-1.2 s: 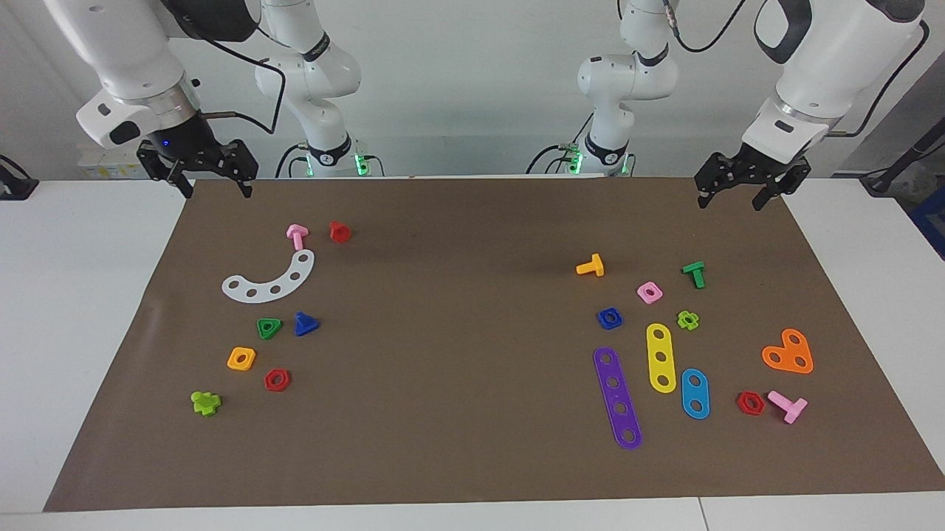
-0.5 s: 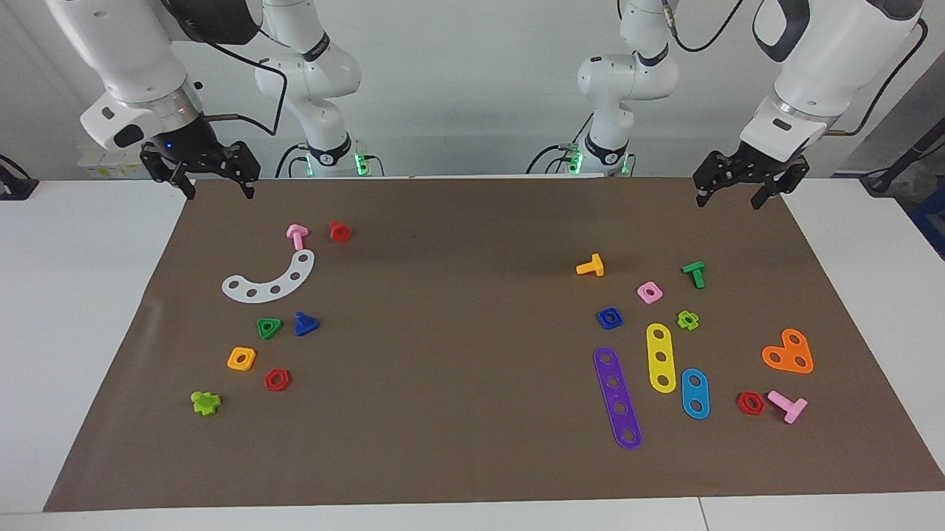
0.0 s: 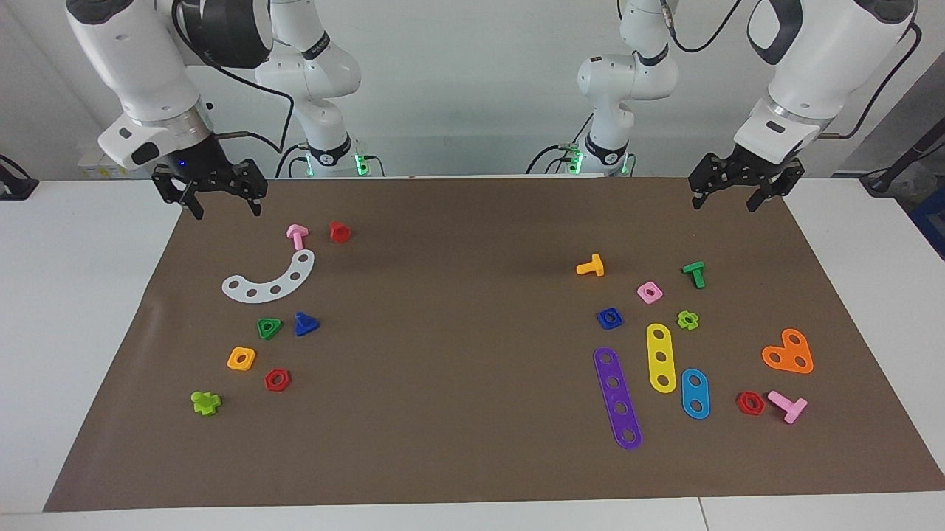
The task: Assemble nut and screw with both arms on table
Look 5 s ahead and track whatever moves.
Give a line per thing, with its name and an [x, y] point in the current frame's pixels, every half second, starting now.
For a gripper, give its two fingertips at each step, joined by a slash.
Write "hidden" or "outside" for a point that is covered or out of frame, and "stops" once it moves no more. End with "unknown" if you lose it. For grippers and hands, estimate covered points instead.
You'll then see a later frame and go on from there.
blue triangular-head screw: [306, 324] [306, 324] [306, 324] [305, 325] [304, 326] [348, 328] [445, 332] [495, 346] stops
blue square nut: [610, 319] [610, 319] [610, 319] [611, 319] [613, 319] [617, 319] [620, 318] [619, 318] [607, 322] [584, 327] [526, 338]
robot's left gripper: [671, 229]/[719, 229] [627, 286]/[664, 279] [608, 317]/[634, 306] [600, 325]/[625, 315] [604, 322]/[621, 317] [608, 323]/[626, 318] [610, 321]/[629, 316] [610, 321]/[629, 315] [592, 326]/[611, 321] [567, 330]/[587, 324] [515, 341]/[534, 334]
robot's right gripper: [219, 249]/[270, 242] [259, 310]/[303, 298] [281, 332]/[317, 322] [292, 329]/[313, 323] [297, 329]/[306, 326] [343, 331]/[352, 329] [450, 333]/[459, 332] [496, 347]/[505, 347] [489, 347]/[499, 347] [458, 342]/[501, 341] [353, 312]/[403, 312]

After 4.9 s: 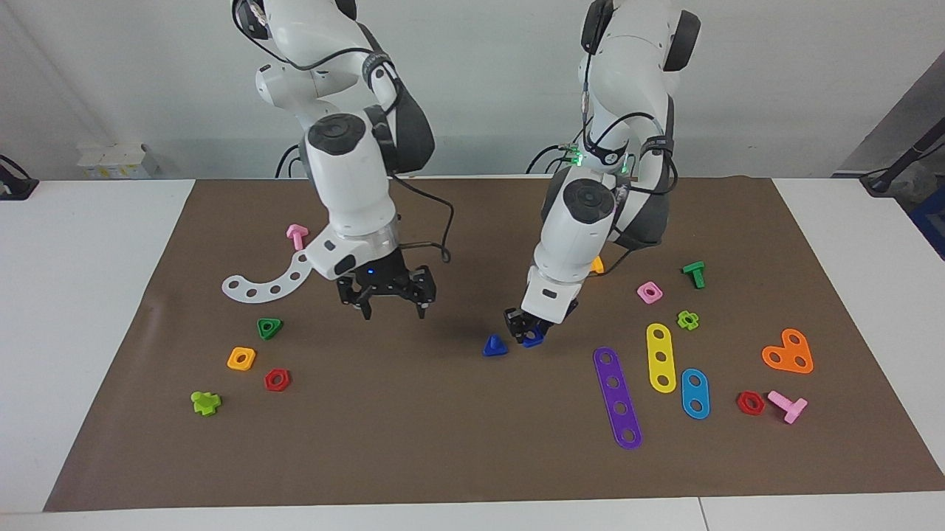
blue square nut: [530, 338] [502, 336] stops
robot's left gripper: [522, 340]/[541, 333] [494, 340]/[513, 334] [488, 341]/[507, 335] [489, 342]/[507, 336] [489, 343]/[510, 336] [496, 337]/[534, 323] [622, 297]/[663, 283] [721, 267]/[765, 261] [745, 228]/[796, 223] [731, 218]/[784, 216] [730, 217]/[782, 215]
robot's right gripper: [372, 317]/[421, 316] [247, 269]/[300, 268] [187, 208]/[242, 208] [176, 191]/[234, 191] [182, 193]/[240, 193] [184, 193]/[241, 192] [184, 193]/[242, 192] [185, 193]/[242, 193] [190, 193]/[246, 193] stops

